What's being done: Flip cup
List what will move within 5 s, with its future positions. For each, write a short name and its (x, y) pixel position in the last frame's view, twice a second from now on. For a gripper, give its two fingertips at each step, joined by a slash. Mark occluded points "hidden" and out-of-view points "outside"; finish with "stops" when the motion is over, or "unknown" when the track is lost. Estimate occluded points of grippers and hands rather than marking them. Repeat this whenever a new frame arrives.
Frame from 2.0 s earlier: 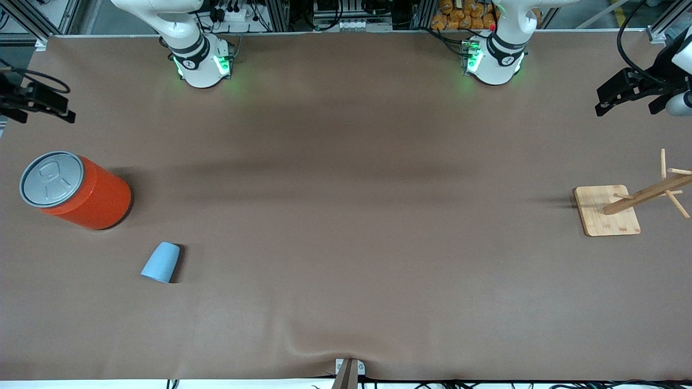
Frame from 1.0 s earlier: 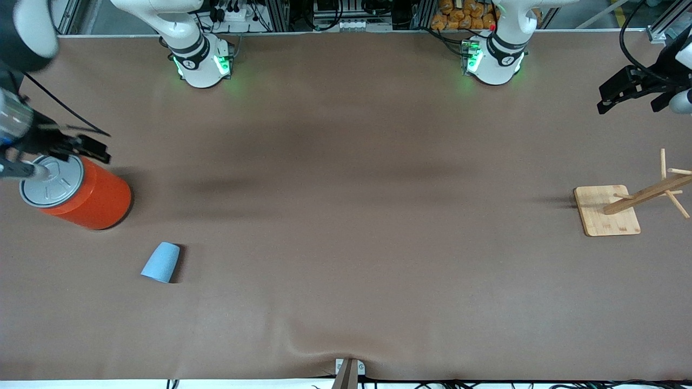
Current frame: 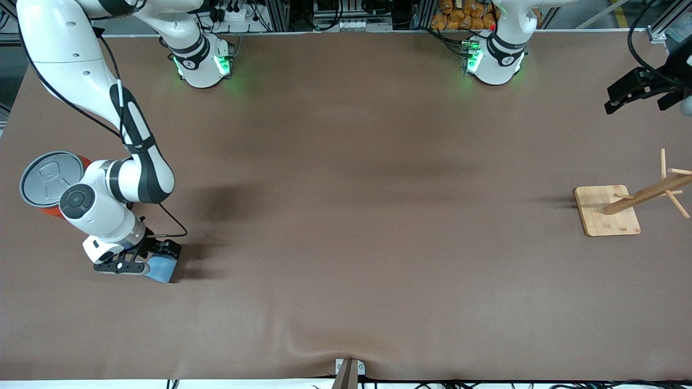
light blue cup: (161, 263) (163, 263) (164, 264) (162, 264) (159, 264) (175, 267) (199, 267) (267, 231) (335, 196) (352, 192) (358, 196)
robot's left gripper: (608, 110)/(657, 107) (610, 110)/(658, 106) (594, 107)/(639, 105) (589, 106)/(634, 105) (587, 103)/(632, 102) (581, 103)/(626, 102) (571, 109)/(615, 109) (544, 115)/(584, 117) (534, 119)/(571, 122) (525, 121)/(560, 125) (526, 118)/(561, 123)
robot's right gripper: (146, 255)/(175, 256) (147, 266)/(177, 267) (146, 265)/(176, 266) (147, 264)/(176, 265) (145, 265)/(173, 263) (156, 271)/(181, 264) (185, 270)/(211, 256) (269, 235)/(289, 214) (321, 205)/(332, 182) (353, 198)/(352, 176) (364, 208)/(360, 183)

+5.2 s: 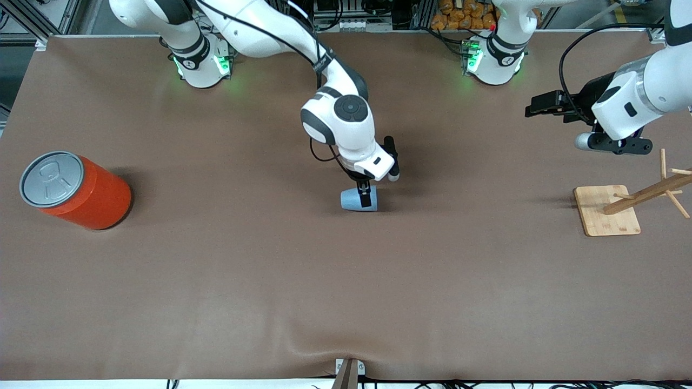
light blue cup: (359, 199) (359, 198) (359, 196) (359, 193) (359, 191) (358, 190) (358, 189) (358, 189) (358, 189) (367, 193) (448, 204)
robot's left gripper: (527, 113)/(562, 118) (525, 124)/(559, 129) (465, 177)/(493, 180) (411, 192)/(432, 189) (379, 195)/(396, 189) (372, 189)/(383, 185) (364, 187)/(374, 184) (365, 187)/(375, 184) (362, 189)/(367, 187) (366, 195)/(367, 195) (436, 203)/(437, 203)
robot's right gripper: (367, 204)/(363, 179) (323, 187)/(331, 157) (178, 205)/(211, 177) (36, 164)/(84, 147) (28, 128)/(73, 127) (38, 129)/(83, 130) (40, 134)/(84, 133) stops

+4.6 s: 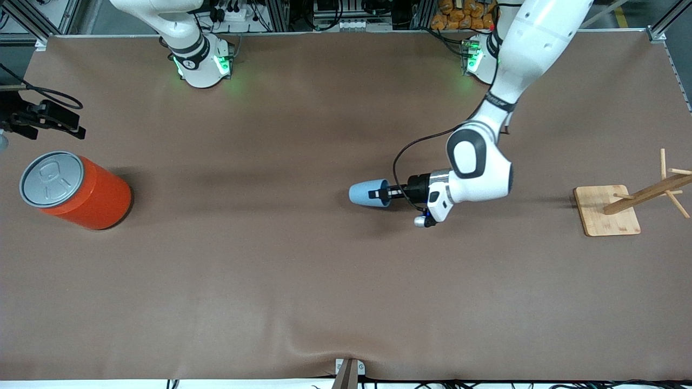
light blue cup: (369, 193) (464, 206) (491, 216) (515, 227) (522, 229) (526, 229) stops
robot's left gripper: (370, 195)/(370, 195) (454, 205)/(456, 205) (505, 218)/(507, 218) (508, 229)/(510, 229) (518, 235)/(520, 234) (520, 244)/(541, 239) (547, 235)/(583, 226) (562, 203)/(604, 197) (586, 178)/(631, 173) (593, 158)/(640, 153) (592, 154)/(639, 150)
robot's right gripper: (38, 135)/(82, 135) (39, 135)/(83, 135) (39, 135)/(83, 135) (39, 136)/(83, 135) (39, 136)/(83, 135) (39, 136)/(83, 136) (43, 137)/(87, 136) (49, 138)/(91, 136) stops

